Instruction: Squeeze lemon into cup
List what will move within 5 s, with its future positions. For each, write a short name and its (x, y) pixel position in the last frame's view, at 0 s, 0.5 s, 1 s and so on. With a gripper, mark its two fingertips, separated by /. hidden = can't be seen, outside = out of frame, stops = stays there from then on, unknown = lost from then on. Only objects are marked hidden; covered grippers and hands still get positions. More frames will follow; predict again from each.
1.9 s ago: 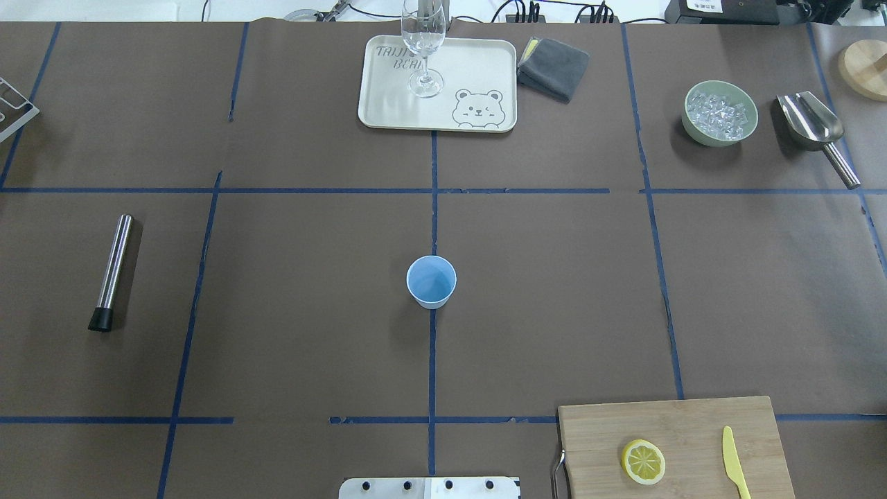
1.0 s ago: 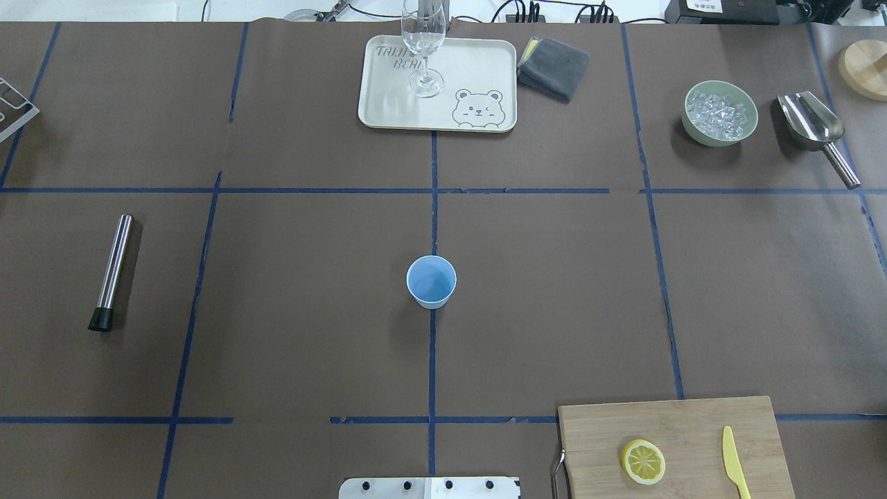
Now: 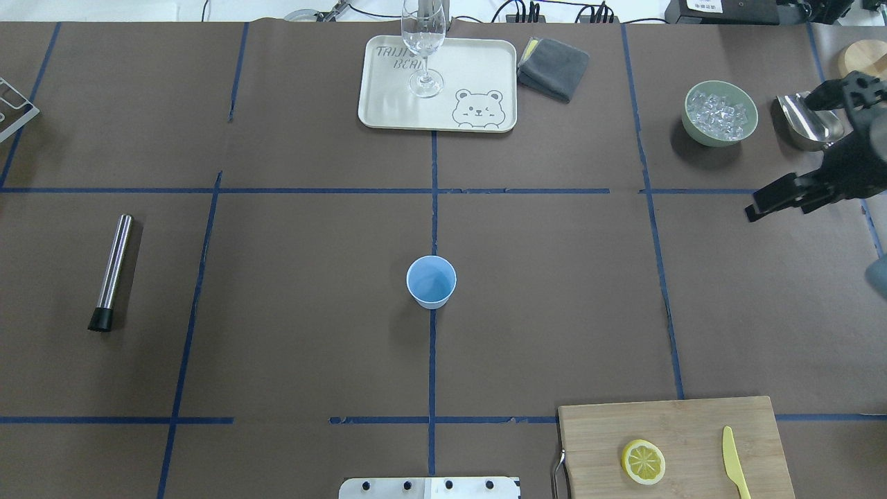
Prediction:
robot's right gripper: (751, 217)/(801, 209) (636, 315)/(691, 307) (622, 394)/(673, 378) (608, 450)/(662, 429) (609, 454)/(664, 438) (610, 451)/(664, 440) (625, 457)/(679, 447) (624, 468)/(679, 457) (626, 471)/(675, 461) (629, 469)/(665, 462) (632, 463)/(653, 458)

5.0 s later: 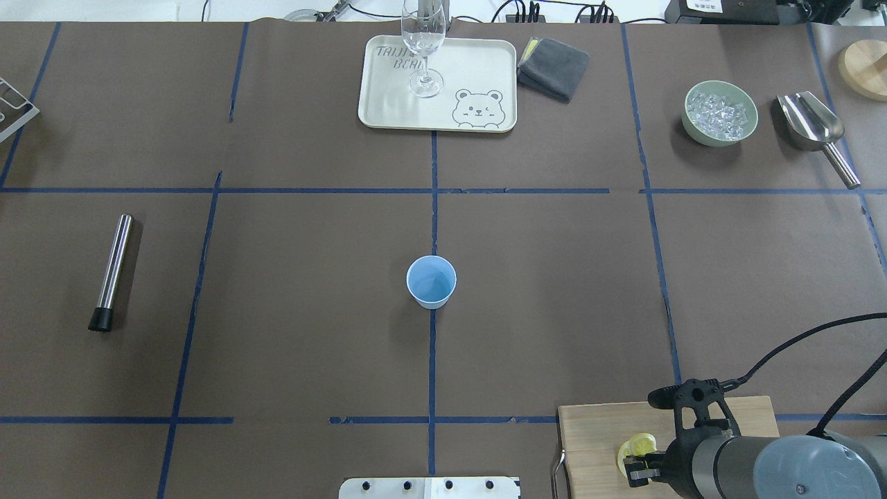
yellow lemon slice: (639, 452) (639, 434) (603, 397) (487, 321) hidden hidden hidden (432, 287) stops
robot's left gripper: outside outside outside outside outside outside outside outside outside (48, 216)/(96, 216) (88, 231)/(135, 230)
robot's right gripper: (632, 463)/(654, 459) (632, 449)/(648, 447) (591, 409)/(608, 407) (475, 330)/(495, 331) (417, 283)/(440, 287) (411, 273)/(439, 278) (413, 274)/(444, 280) (409, 272)/(451, 280) (447, 239)/(504, 251) (528, 206)/(586, 215) (537, 203)/(595, 211)

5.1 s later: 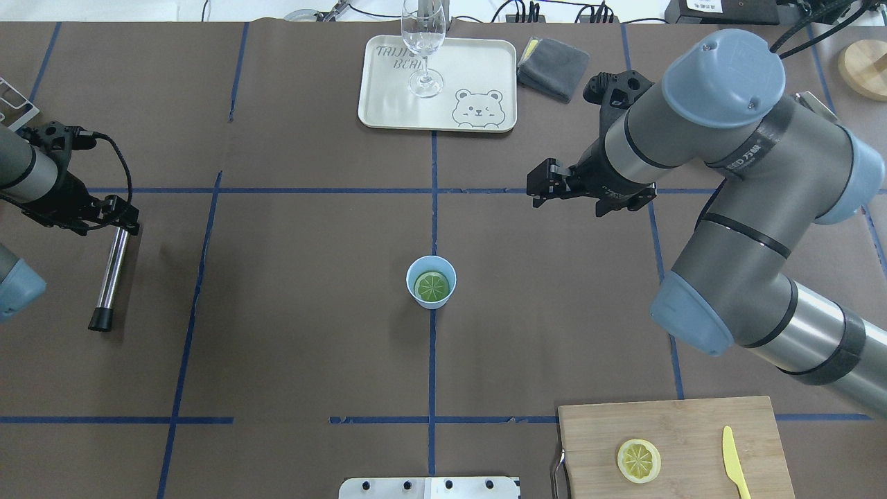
steel muddler with black tip: (112, 273) (112, 273) (112, 273) (128, 262) (158, 241) (245, 218) (353, 189) (414, 181) (415, 199) (416, 218) (429, 237)
robot's left gripper: (89, 231)/(136, 232) (96, 238)/(140, 239) (105, 242)/(136, 243) (116, 247)/(133, 247) (141, 228)/(156, 229) (257, 183)/(271, 186) (361, 145)/(375, 152) (417, 144)/(433, 152) (410, 162)/(428, 168) (408, 183)/(427, 189) (424, 206)/(441, 212)
robot's right gripper: (538, 203)/(595, 211) (538, 203)/(595, 212) (538, 204)/(595, 212) (538, 203)/(595, 212) (541, 196)/(599, 205) (580, 173)/(638, 183) (612, 161)/(669, 170) (637, 153)/(694, 162) stops

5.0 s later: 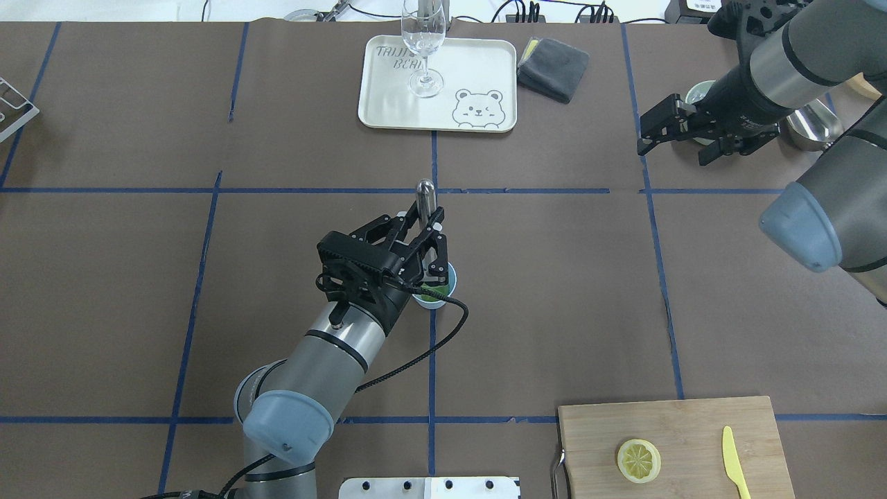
steel muddler with black tip: (428, 236) (432, 246) (431, 251) (432, 253) (430, 248) (417, 198) (403, 147) (340, 136) (231, 182) (151, 232) (108, 258)
robot's left gripper: (422, 204)/(440, 210) (426, 221)/(444, 227) (426, 229)/(442, 236) (426, 234)/(443, 241) (429, 233)/(446, 240) (442, 190)/(461, 201) (405, 117)/(423, 127) (343, 105)/(358, 114) (239, 151)/(255, 157) (147, 208)/(163, 213) (111, 232)/(127, 234)
robot's right gripper: (641, 151)/(697, 160) (641, 151)/(697, 160) (641, 152)/(698, 161) (641, 151)/(698, 160) (641, 151)/(698, 160) (641, 150)/(698, 159) (648, 155)/(705, 164) (653, 159)/(708, 167) stops

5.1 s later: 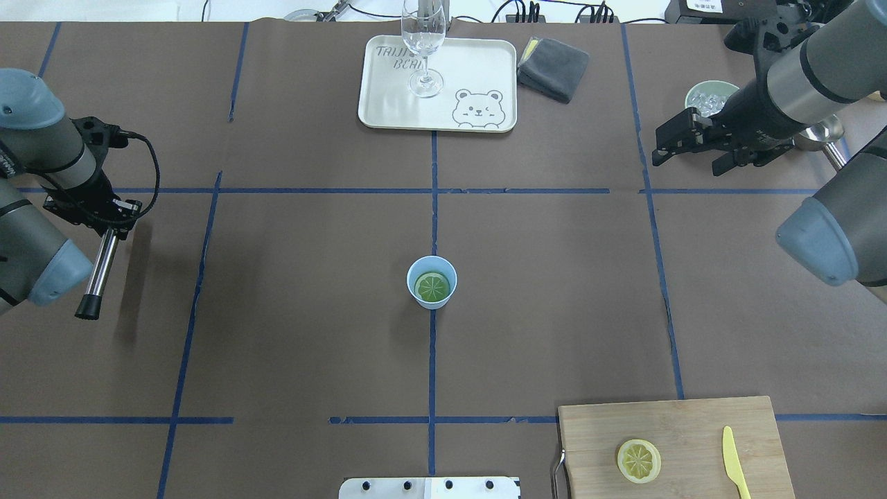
robot's left gripper: (108, 234)/(125, 236) (101, 240)/(118, 241) (100, 242)/(116, 243) (98, 243)/(115, 245) (99, 243)/(116, 244) (102, 241)/(119, 243) (100, 241)/(121, 243) (94, 233)/(130, 237) (45, 170)/(101, 177) outside outside
robot's right gripper: (655, 161)/(711, 170) (653, 159)/(708, 167) (652, 158)/(707, 167) (651, 158)/(707, 167) (651, 158)/(707, 166) (652, 158)/(707, 167) (652, 159)/(708, 167) (655, 157)/(710, 166) (704, 140)/(759, 144) (807, 125)/(859, 126) outside

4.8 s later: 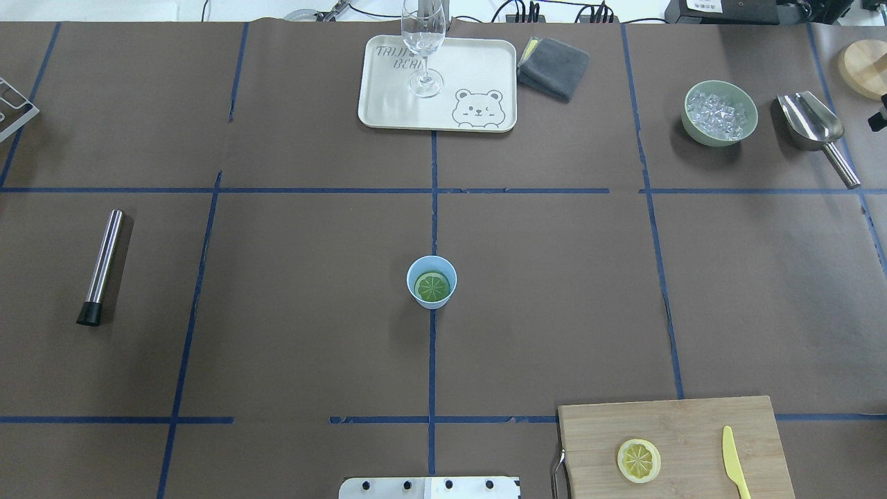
robot's right gripper: (878, 128)/outside outside outside outside outside outside outside stops

